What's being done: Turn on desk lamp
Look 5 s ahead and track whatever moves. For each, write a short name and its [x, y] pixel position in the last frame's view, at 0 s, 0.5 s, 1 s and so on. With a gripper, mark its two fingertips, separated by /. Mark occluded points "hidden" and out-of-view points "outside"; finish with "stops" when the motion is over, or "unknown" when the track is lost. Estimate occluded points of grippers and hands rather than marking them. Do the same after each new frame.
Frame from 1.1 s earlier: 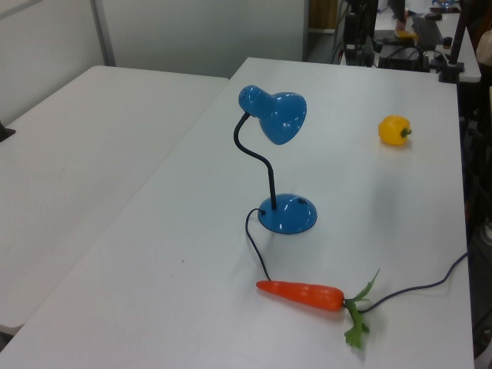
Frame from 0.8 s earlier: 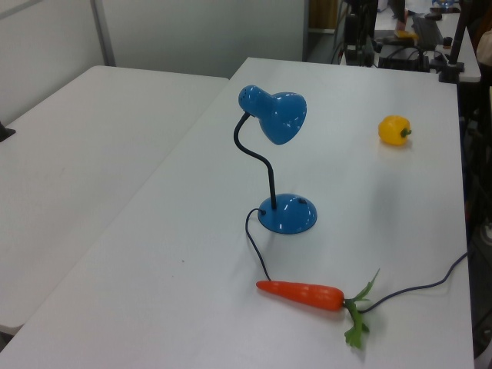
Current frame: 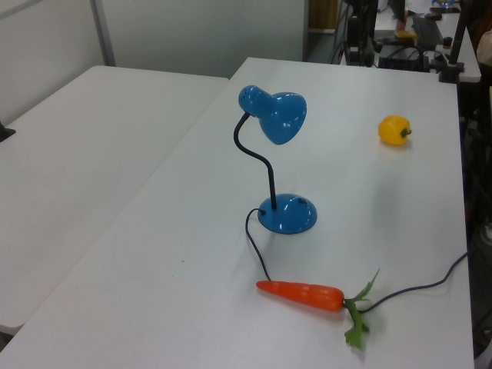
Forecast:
robot gripper: [354, 65]/[353, 52] [358, 63]/[357, 57] [358, 70]/[358, 67] [344, 117]/[344, 114] [328, 161]/[329, 159] [308, 185]/[308, 182] [302, 194]/[302, 192] [300, 198]/[301, 196] [298, 201]/[299, 198] [300, 200]/[301, 198] [331, 182]/[331, 180]

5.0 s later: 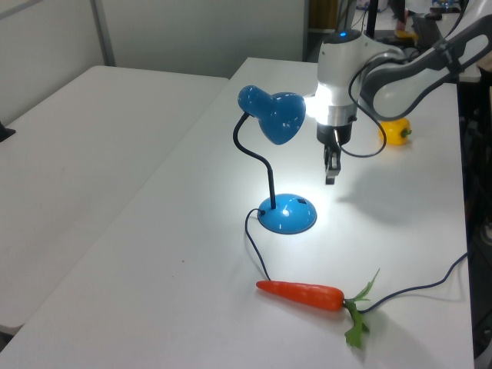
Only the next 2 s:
robot gripper: [330, 184]/[330, 181] [346, 138]/[346, 136] [349, 93]/[349, 91] [352, 71]/[351, 65] [352, 65]/[351, 54]

